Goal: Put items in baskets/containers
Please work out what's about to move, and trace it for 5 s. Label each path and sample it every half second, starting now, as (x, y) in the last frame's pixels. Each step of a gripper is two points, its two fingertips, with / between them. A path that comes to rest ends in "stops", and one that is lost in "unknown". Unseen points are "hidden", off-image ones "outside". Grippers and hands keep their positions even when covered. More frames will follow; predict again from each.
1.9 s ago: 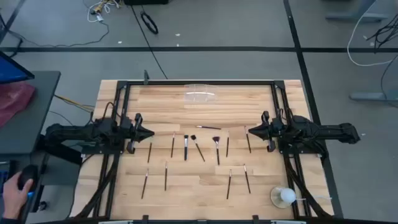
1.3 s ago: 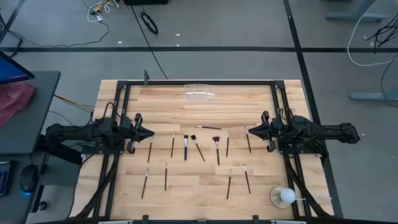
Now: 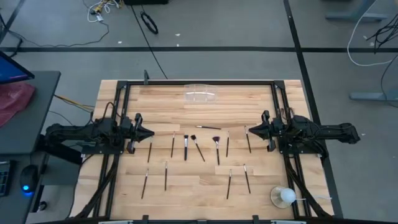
fan paintbrush: (217, 150) (217, 150) (217, 150) (217, 150) (217, 150) (215, 149) (213, 149) (210, 142) (206, 137) (202, 134) (200, 133)
thin black paintbrush: (228, 144) (228, 144) (228, 144) (228, 144) hidden hidden hidden hidden hidden (224, 136) (224, 136)
robot's left gripper: (154, 133)/(154, 134) (154, 133)/(154, 134) (154, 133)/(154, 134) (154, 133)/(154, 134) (154, 133)/(154, 134) (154, 133)/(154, 134) (154, 133)/(154, 134) (154, 133)/(154, 134) (155, 124)/(155, 125) (174, 126)/(174, 135) (201, 132)/(199, 142)
robot's right gripper: (250, 129)/(250, 128) (257, 119)/(256, 118) (233, 126)/(233, 125) (216, 144)/(220, 137) (214, 149)/(219, 144) (217, 147)/(219, 145) (213, 146)/(214, 145) (201, 141)/(201, 141) (205, 136)/(205, 136) (199, 132)/(199, 132) (198, 133)/(199, 132)

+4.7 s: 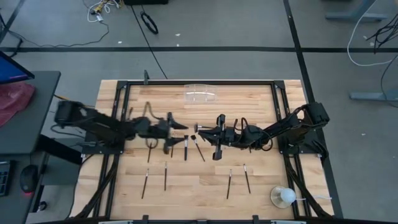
fan paintbrush: (200, 133) (200, 133) (200, 133) (200, 120) (200, 87) (203, 88) (198, 88) (201, 90) stops
robot's left gripper: (190, 129)/(189, 139) (202, 130)/(200, 138) (203, 134)/(202, 136) (203, 117)/(203, 117) (206, 86)/(206, 86) (206, 87)/(207, 87) (200, 87)/(200, 88) (200, 88)/(201, 91) (198, 86)/(200, 91) (202, 111)/(202, 115) (203, 132)/(202, 136)
robot's right gripper: (199, 132)/(199, 132) (198, 133)/(198, 133) (198, 133)/(198, 133) (208, 128)/(210, 123) (214, 128)/(216, 123) (214, 131)/(215, 126) (214, 131)/(215, 126) (214, 131)/(215, 126) (214, 132)/(216, 128) (236, 142)/(239, 137) (244, 138)/(249, 134)

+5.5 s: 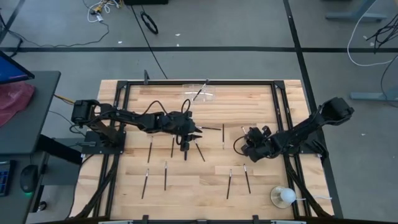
thin black paintbrush: (247, 139) (244, 141) (225, 142) (225, 147) (222, 144) (219, 141) (186, 99) (185, 88) (187, 89) stops
robot's left gripper: (202, 133)/(202, 137) (204, 134)/(203, 139) (209, 138)/(207, 143) (214, 134)/(210, 146) (218, 142)/(215, 150) (216, 134)/(215, 134) (191, 82)/(191, 82) (191, 85)/(191, 85) (189, 84)/(190, 85) (189, 84)/(189, 85) (190, 74)/(194, 79)
robot's right gripper: (247, 137)/(249, 136) (241, 138)/(242, 138) (224, 141)/(224, 141) (222, 146)/(222, 145) (218, 146)/(218, 145) (219, 142)/(219, 140) (221, 134)/(223, 129) stops

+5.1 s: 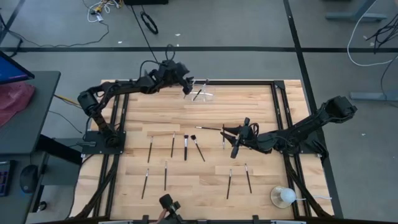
thin black paintbrush: (248, 179) (248, 179) (248, 179) (248, 178) (246, 173) (238, 157) (237, 155) (235, 154) (232, 152) (225, 149) (218, 147)
robot's left gripper: (190, 72)/(194, 77) (194, 95)/(196, 101) (199, 114)/(201, 120) (199, 114)/(200, 120) (199, 114)/(201, 120) (199, 114)/(200, 120) (199, 114)/(201, 120) (199, 114)/(201, 120) (205, 126)/(204, 132) (207, 142)/(205, 149) (208, 137)/(204, 149)
robot's right gripper: (221, 132)/(222, 128) (223, 148)/(225, 142) (245, 170)/(250, 164) (244, 177)/(248, 172) (245, 171)/(245, 170) (236, 153)/(237, 152) (235, 154)/(239, 151) (237, 151)/(237, 151) (230, 152)/(230, 151) (222, 149)/(222, 148) (213, 145)/(213, 145)

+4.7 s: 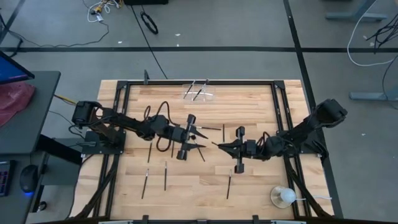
thin black paintbrush: (221, 148) (216, 147) (213, 146) (212, 141) (210, 132) (211, 117) (210, 99) (208, 91) (209, 91) stops
robot's left gripper: (208, 138)/(206, 146) (208, 138)/(205, 147) (206, 142)/(206, 142) (209, 139)/(209, 139) (212, 133)/(212, 134) (210, 127)/(209, 131) (186, 116)/(187, 122) (182, 120)/(183, 126) (183, 120)/(183, 125) (183, 120)/(183, 125) (184, 127)/(184, 132)
robot's right gripper: (219, 147)/(219, 147) (211, 145)/(211, 144) (211, 145)/(211, 145) (212, 143)/(213, 138) (206, 140)/(209, 132) (206, 133)/(207, 133) (211, 88)/(211, 88) (210, 82)/(210, 81) (209, 86)/(210, 85) (212, 83)/(217, 80) (210, 92)/(213, 86)

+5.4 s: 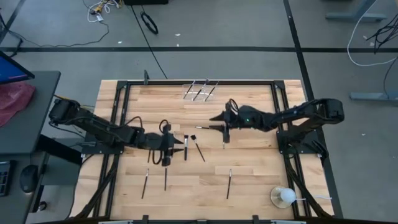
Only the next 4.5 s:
wide flat paintbrush: (186, 147) (186, 147) (186, 147) (185, 147) (192, 133) (199, 101) (195, 79) (203, 92) (208, 101) (208, 103)
robot's left gripper: (184, 143)/(184, 149) (184, 139)/(188, 148) (184, 143)/(189, 150) (186, 144)/(187, 145) (193, 134)/(193, 136) (202, 93)/(203, 95) (197, 76)/(197, 78) (205, 90)/(205, 91) (212, 102)/(213, 104) (212, 101)/(213, 105)
robot's right gripper: (209, 126)/(210, 120) (210, 135)/(210, 129) (210, 135)/(210, 129) (210, 134)/(210, 128) (210, 132)/(210, 126) (210, 133)/(210, 127) (210, 127)/(211, 121) (211, 118)/(213, 113) (211, 107)/(214, 100) (214, 102)/(214, 101)

